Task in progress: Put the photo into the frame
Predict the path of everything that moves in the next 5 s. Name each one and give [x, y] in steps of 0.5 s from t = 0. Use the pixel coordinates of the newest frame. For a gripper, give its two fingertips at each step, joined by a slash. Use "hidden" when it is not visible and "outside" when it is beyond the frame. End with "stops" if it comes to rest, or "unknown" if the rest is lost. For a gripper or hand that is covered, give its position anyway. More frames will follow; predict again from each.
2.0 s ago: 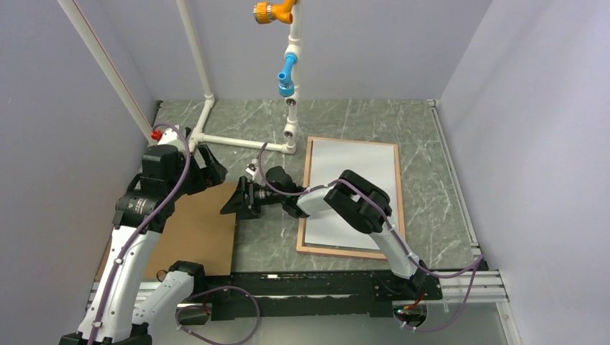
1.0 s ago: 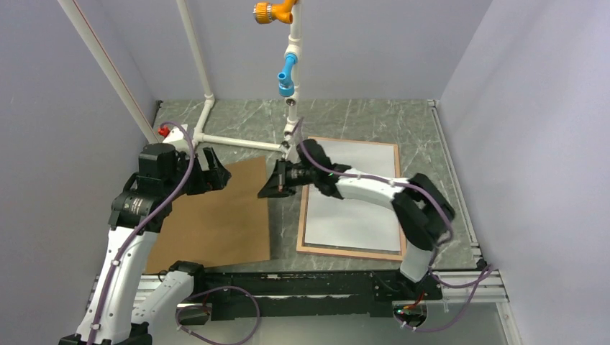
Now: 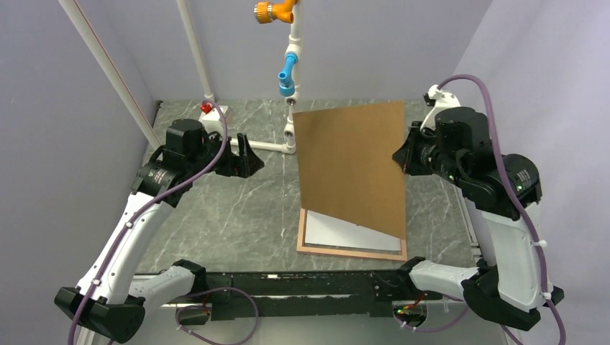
brown backing board: [351, 164] [409, 149] [376, 156] [344, 189] [337, 201] [334, 209] [333, 212] [336, 213] [322, 211] [303, 209] [282, 210]
white photo sheet: [352, 193] [352, 193] [352, 192] [355, 183] [355, 171] stops
robot's left gripper: [240, 159]/[263, 163] [246, 158]/[268, 161] [253, 169]/[274, 167] [266, 192]/[282, 181] [270, 202]/[283, 191] [266, 196]/[283, 190] [284, 204]/[298, 199] [300, 199]/[300, 199] [288, 206]/[288, 206] [262, 201]/[262, 201] [246, 204]/[246, 204]
robot's right gripper: [398, 154]/[399, 154] [428, 129]/[429, 129] [368, 123]/[369, 123] [308, 189]/[313, 181] [306, 217]/[315, 205] [318, 197]/[336, 187] [348, 185]/[366, 188] [358, 179]/[374, 186] [364, 159]/[381, 168] [346, 126]/[365, 135] [335, 117]/[354, 123]

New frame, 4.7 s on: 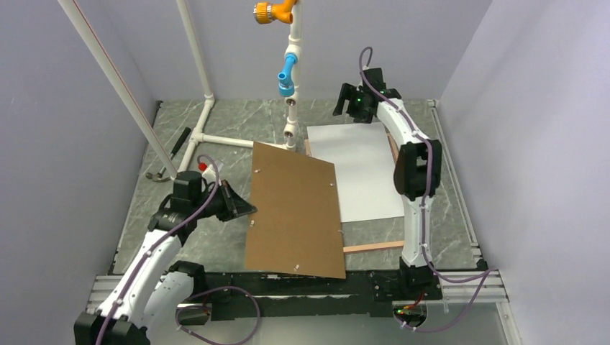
brown backing board: [295, 210] [271, 210] [259, 211] [258, 212] [258, 212] [260, 214] [261, 214] stops
white photo sheet: [355, 172] [354, 172] [354, 172] [354, 174] [355, 177] [356, 177] [356, 178] [357, 182] [358, 187] [360, 190] [361, 193]
robot's left gripper: [255, 208]/[255, 208] [236, 201]/[236, 201] [227, 205]/[227, 205] [227, 205]/[227, 205] [228, 204]/[228, 204] [229, 206]/[229, 206] stops
robot's right gripper: [335, 114]/[355, 121] [336, 117]/[355, 122] [328, 116]/[347, 118] [322, 123]/[340, 124] [321, 121]/[338, 122] [323, 118]/[340, 119] [325, 125]/[343, 127] [323, 131]/[339, 133] [326, 134]/[342, 136] [322, 154]/[339, 154] [323, 163]/[342, 163]

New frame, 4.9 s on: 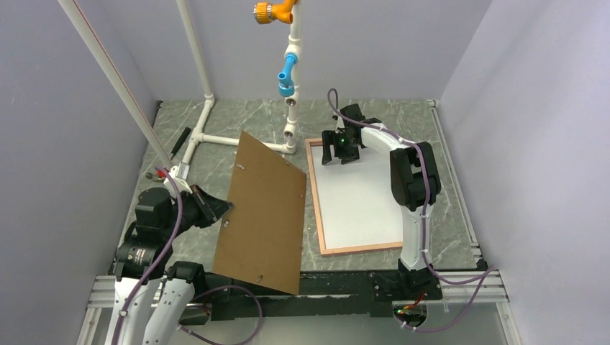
brown backing board: [263, 213] [281, 196] [285, 194] [293, 185] [302, 177] [328, 173] [359, 173] [383, 156] [399, 143] [392, 150] [369, 175]
white photo sheet: [361, 193] [362, 193] [363, 193] [363, 193] [363, 193] [363, 193] [363, 193] [363, 193] [362, 194] [353, 199] [347, 198]
wooden picture frame: [363, 193] [363, 193] [363, 193] [363, 193] [363, 193] [363, 193] [363, 193] [363, 193] [362, 194] [353, 199] [347, 198]
robot's left gripper: [232, 203]/[232, 203] [239, 190]/[239, 190] [245, 184]/[245, 184] [253, 181]/[253, 181] [249, 175]/[249, 175] [257, 187]/[264, 178] [271, 204]/[288, 197] [299, 205]/[313, 201] [313, 202]/[319, 200] [304, 191]/[306, 191] [286, 192]/[300, 192]
robot's right gripper: [323, 163]/[341, 163] [337, 148]/[356, 151] [360, 160]/[375, 171] [344, 177]/[350, 187] [337, 177]/[336, 180] [357, 170]/[357, 170] [378, 169]/[378, 169] [401, 151]/[401, 152] [413, 140]/[414, 140] [410, 143]/[410, 144] [389, 169]/[389, 169]

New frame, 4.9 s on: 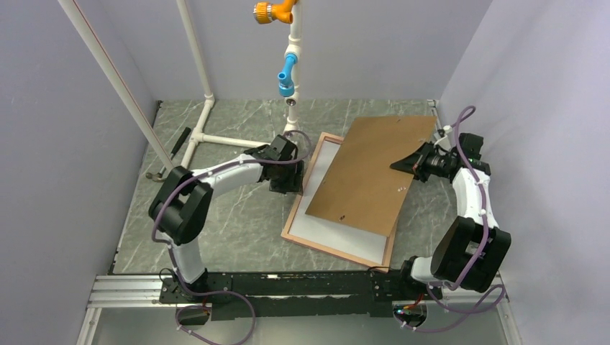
brown backing board: [371, 172] [354, 193] [351, 191] [347, 188] [347, 192] [347, 193] [349, 192] [349, 191] [348, 189] [347, 189] [346, 196]
robot's left gripper: [287, 192]/[302, 193] [283, 197]/[290, 197] [287, 200]/[293, 200] [287, 200]/[295, 200] [286, 199]/[294, 199] [285, 199]/[294, 199] [283, 200]/[293, 200] [283, 200]/[293, 200] [288, 196]/[297, 196] [299, 191]/[307, 192] [290, 191]/[304, 192]
robot's right gripper: [392, 165]/[392, 165] [374, 185]/[375, 185] [371, 180]/[371, 180] [367, 178]/[368, 180] [357, 183]/[375, 197] [358, 187]/[380, 197] [359, 186]/[383, 196] [364, 183]/[388, 193] [356, 175]/[377, 186] [365, 174]/[390, 183] [378, 178]/[404, 186]

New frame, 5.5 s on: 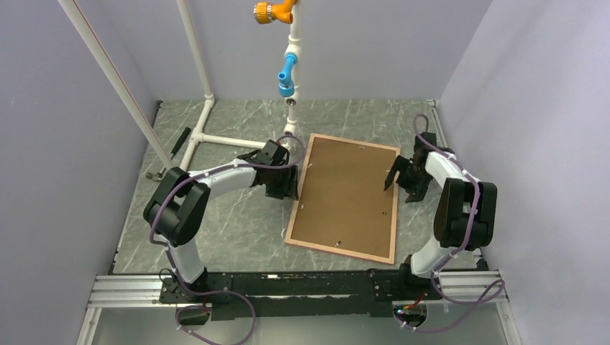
robot's left gripper: [284, 197]/[297, 198] [282, 195]/[295, 194] [289, 190]/[296, 189] [290, 191]/[300, 190] [289, 195]/[300, 195] [289, 203]/[304, 204] [290, 205]/[304, 208] [298, 205]/[298, 205] [292, 205]/[302, 206] [292, 208]/[307, 209] [293, 210]/[307, 210]
robot's right gripper: [385, 189]/[406, 200] [386, 163]/[401, 177] [395, 160]/[398, 162] [394, 160]/[399, 161] [385, 160]/[408, 164] [371, 185]/[395, 194] [370, 192]/[395, 199] [370, 193]/[395, 200] [374, 200]/[400, 208] [379, 211]/[399, 218] [387, 215]/[397, 218]

